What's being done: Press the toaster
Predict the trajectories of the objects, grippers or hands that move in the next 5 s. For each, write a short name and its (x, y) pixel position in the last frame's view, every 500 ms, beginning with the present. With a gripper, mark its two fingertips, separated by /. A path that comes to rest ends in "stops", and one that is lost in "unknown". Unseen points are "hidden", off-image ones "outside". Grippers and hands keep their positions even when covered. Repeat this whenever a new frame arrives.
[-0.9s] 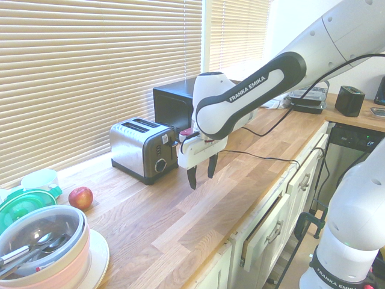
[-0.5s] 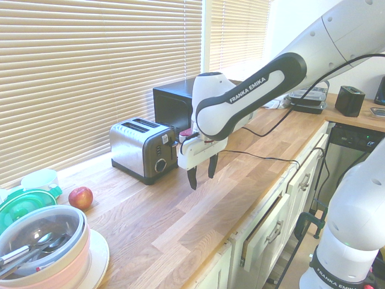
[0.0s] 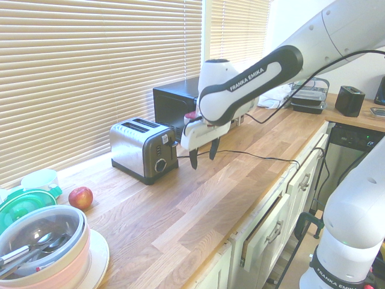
toaster lever: (174, 144) (174, 144) (174, 144) (174, 144) (174, 144) (174, 144) (174, 144) (174, 144) (174, 144) (174, 148) (174, 152)
robot gripper: (195, 169)/(212, 160) (177, 138)/(194, 130) (172, 141)/(187, 131) (171, 144)/(183, 132) (172, 143)/(179, 135) (172, 141)/(176, 139) (174, 141)/(175, 140) (174, 142)/(176, 141) (174, 144)/(176, 142) (173, 148)/(175, 147) (173, 152)/(174, 151)

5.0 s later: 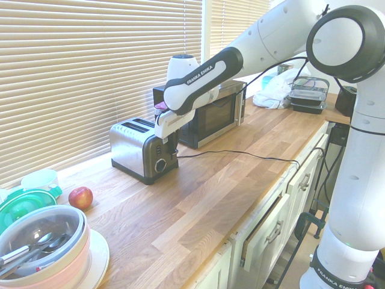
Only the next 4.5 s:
robot gripper: (173, 152)/(174, 151) (173, 157)/(174, 156) (173, 154)/(174, 153) (188, 144)/(190, 143) (200, 151)/(202, 150) (208, 158)/(210, 157) (208, 160)/(211, 159) (207, 161)/(212, 157) (206, 163)/(213, 155) (205, 166)/(215, 152)

